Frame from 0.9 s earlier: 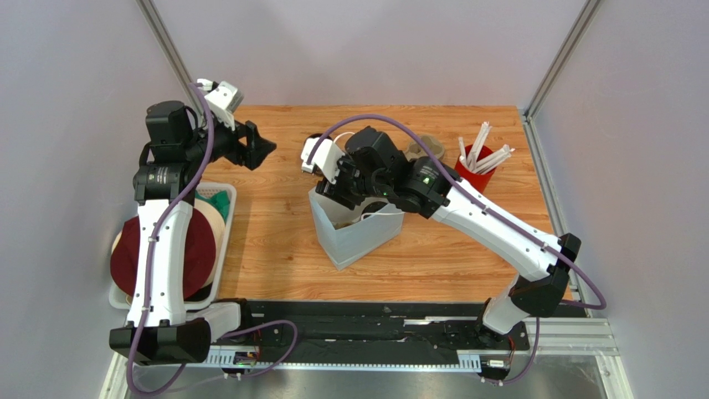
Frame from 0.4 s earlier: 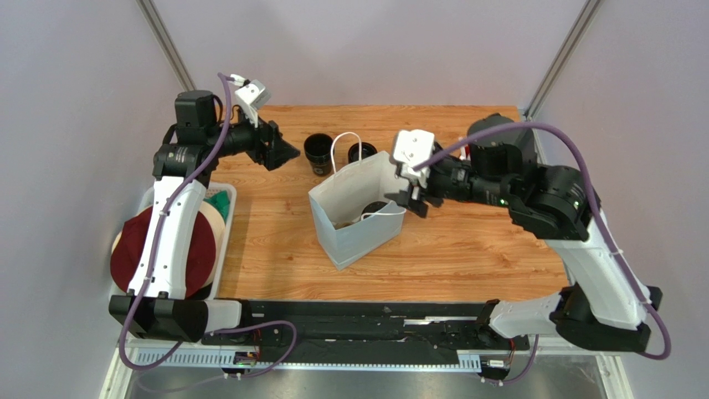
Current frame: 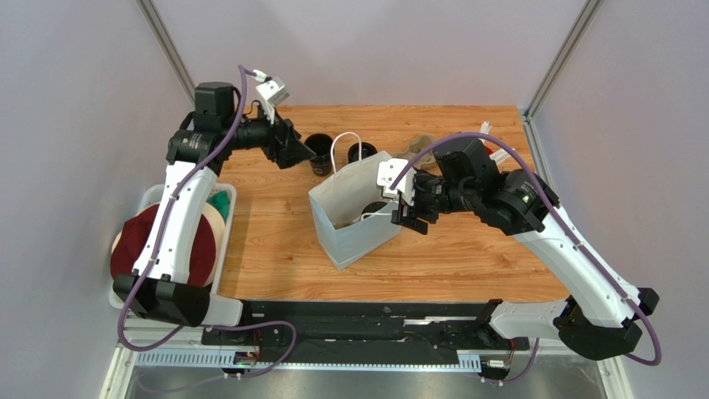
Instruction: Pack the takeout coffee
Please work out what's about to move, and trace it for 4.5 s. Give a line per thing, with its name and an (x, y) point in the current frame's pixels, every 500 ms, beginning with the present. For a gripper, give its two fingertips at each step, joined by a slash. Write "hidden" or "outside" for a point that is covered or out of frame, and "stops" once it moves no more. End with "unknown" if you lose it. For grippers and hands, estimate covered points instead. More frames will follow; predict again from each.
white paper bag: (356, 208) (356, 208) (356, 208) (357, 206) (362, 210) (367, 210) stops
robot's left gripper: (302, 137)/(316, 155) (328, 133)/(338, 150) (343, 139)/(343, 139) (350, 137)/(350, 137) (359, 136)/(359, 136) (370, 135)/(370, 135) (368, 130)/(372, 136) (339, 112)/(356, 139) (250, 94)/(284, 114) (191, 94)/(232, 105)
robot's right gripper: (393, 221)/(396, 193) (393, 210)/(394, 202) (393, 210)/(393, 208) (392, 218)/(392, 218) (391, 226)/(391, 226) (385, 229)/(385, 229) (382, 236)/(381, 218) (393, 213)/(403, 171) (421, 136)/(461, 105) (483, 85)/(529, 76)

